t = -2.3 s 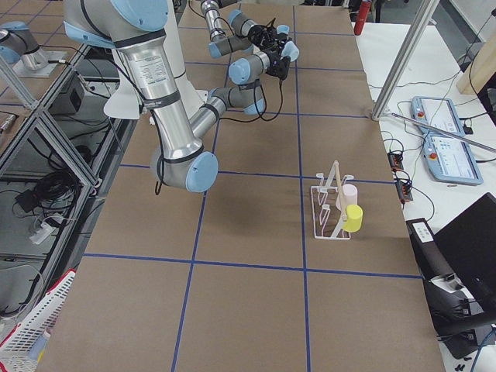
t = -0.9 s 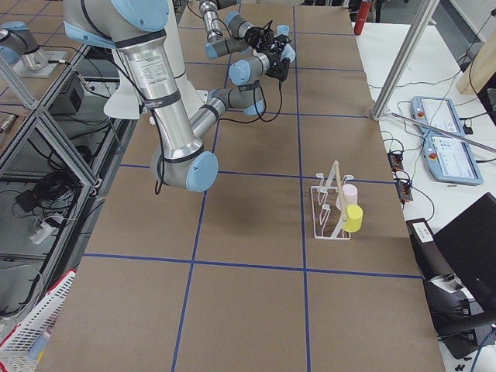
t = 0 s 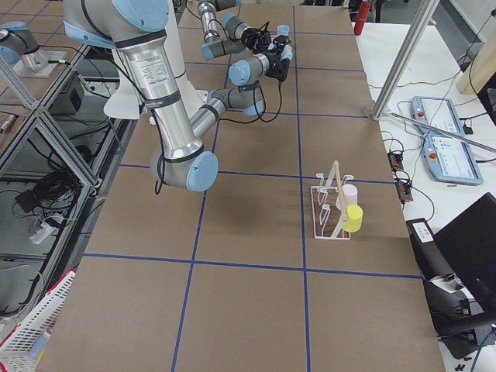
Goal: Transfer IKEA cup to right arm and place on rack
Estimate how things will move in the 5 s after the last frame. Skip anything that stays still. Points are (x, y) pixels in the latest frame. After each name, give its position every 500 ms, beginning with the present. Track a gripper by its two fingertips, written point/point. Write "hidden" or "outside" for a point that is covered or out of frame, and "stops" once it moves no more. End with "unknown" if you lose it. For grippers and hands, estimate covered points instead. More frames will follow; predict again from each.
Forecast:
light blue cup: (284, 53) (284, 53) (284, 53) (296, 55) (311, 63) (329, 75) (346, 87) (362, 101) (373, 119) (370, 141) (366, 152)
robot's left gripper: (275, 58)/(275, 58) (275, 57)/(275, 56) (271, 63)/(277, 46) (271, 63)/(277, 44) (272, 63)/(277, 44) (277, 56)/(278, 41) (288, 37)/(289, 27) (298, 25)/(301, 22) (300, 11)/(303, 14) (296, 2)/(298, 6) outside/(297, 4)
robot's right gripper: (290, 42)/(285, 62) (290, 44)/(286, 61) (290, 45)/(287, 60) (302, 43)/(299, 59) (316, 52)/(314, 69) (331, 63)/(331, 80) (351, 75)/(350, 92) (373, 95)/(372, 111) (383, 112)/(383, 126) (381, 134)/(382, 146) (376, 148)/(377, 160)

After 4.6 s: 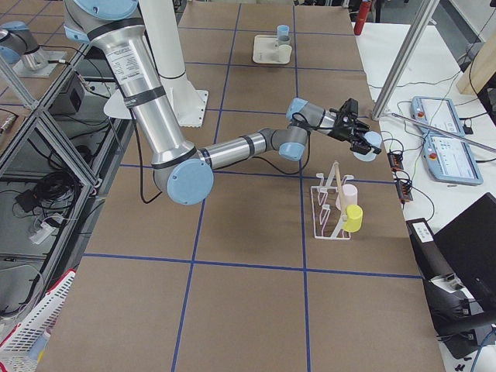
light blue cup: (368, 146) (365, 153) (363, 161) (360, 164) (356, 166) (355, 168) (354, 169) (352, 172) (349, 176) (347, 179) (346, 181)
robot's right gripper: (379, 139)/(380, 151) (376, 150)/(377, 162) (374, 158)/(375, 169) (369, 158)/(370, 169) (366, 161)/(367, 172) (365, 163)/(366, 174) (364, 164)/(365, 175) (363, 165)/(364, 176) (361, 165)/(363, 177) (360, 161)/(362, 176) (363, 146)/(366, 161)

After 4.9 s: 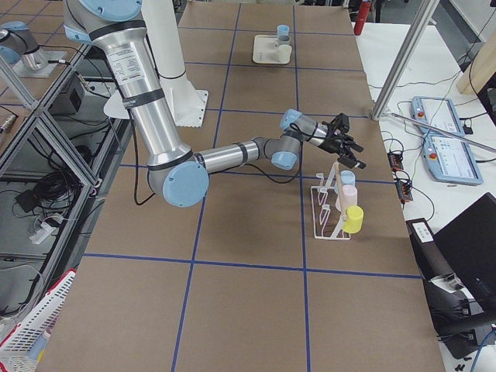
robot's left gripper: outside/(298, 1) outside/(298, 0) outside/(292, 7) (285, 5)/(285, 13) (283, 9)/(283, 16) (287, 13)/(287, 20) (288, 15)/(288, 22) (288, 16)/(288, 23) (286, 18)/(287, 25) (283, 22)/(283, 29) (282, 27)/(282, 31)
robot's right gripper: (362, 150)/(365, 165) (363, 125)/(365, 142) (353, 98)/(353, 120) (338, 81)/(337, 106) (329, 74)/(328, 99) (328, 73)/(326, 98) stops

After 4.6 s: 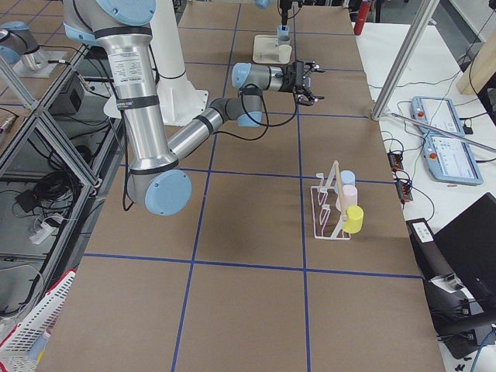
light blue cup: (283, 33) (286, 29) (288, 25) (292, 20) (304, 15) (315, 9) (318, 11) (313, 19) (309, 28) (306, 30) (304, 29)
robot's left gripper: (283, 23)/(283, 30) (282, 28)/(282, 31) (283, 29)/(283, 29) (290, 15)/(290, 15) outside outside (319, 11)/(319, 11) (315, 19)/(316, 19) (304, 33)/(304, 33) (301, 34)/(301, 34) (300, 33)/(300, 32)
robot's right gripper: (325, 73)/(324, 97) (324, 73)/(323, 97) (324, 73)/(322, 97) (322, 74)/(320, 99) (317, 72)/(317, 97) (308, 70)/(307, 96) (298, 71)/(297, 96) (289, 73)/(287, 98) (278, 69)/(275, 92) (268, 52)/(265, 74) (266, 33)/(263, 54)

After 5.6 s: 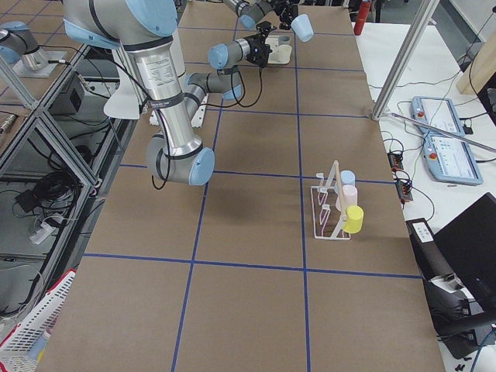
light blue cup: (302, 28) (296, 28) (294, 31) (292, 36) (291, 36) (289, 39) (287, 42) (285, 44) (284, 45) stops
robot's left gripper: (297, 33)/(298, 32) (292, 34)/(292, 34) (288, 39)/(289, 39) (286, 44)/(287, 43) (285, 44)/(286, 43) (282, 46)/(282, 45) (280, 47)/(280, 47) (278, 48)/(278, 48) stops
robot's right gripper: (276, 28)/(272, 49) (284, 29)/(280, 50) (286, 29)/(282, 50) (287, 31)/(282, 52) stops

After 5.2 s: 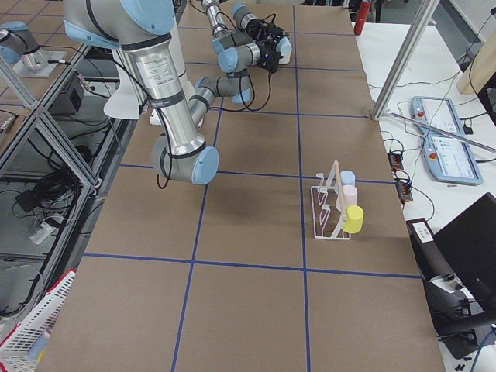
light blue cup: (282, 47) (282, 48) (282, 48) (288, 50) (304, 56) (320, 62) (330, 89) (335, 133) (324, 165) (315, 187) (314, 193)
robot's left gripper: (275, 49)/(275, 49) (273, 50)/(273, 50) (270, 55)/(275, 43) (267, 57)/(275, 38) (269, 54)/(274, 36) (277, 52)/(279, 36) (281, 48)/(283, 36) (283, 47)/(285, 37) (281, 48)/(284, 40) (285, 44)/(288, 39) (291, 25)/(294, 27)
robot's right gripper: (288, 35)/(282, 55) (288, 35)/(283, 55) (288, 39)/(284, 54) (293, 37)/(290, 52) (312, 39)/(309, 56) (333, 55)/(331, 73) (350, 79)/(348, 96) (350, 124)/(349, 138) (334, 163)/(333, 177) (326, 182)/(325, 197) (326, 189)/(325, 205)

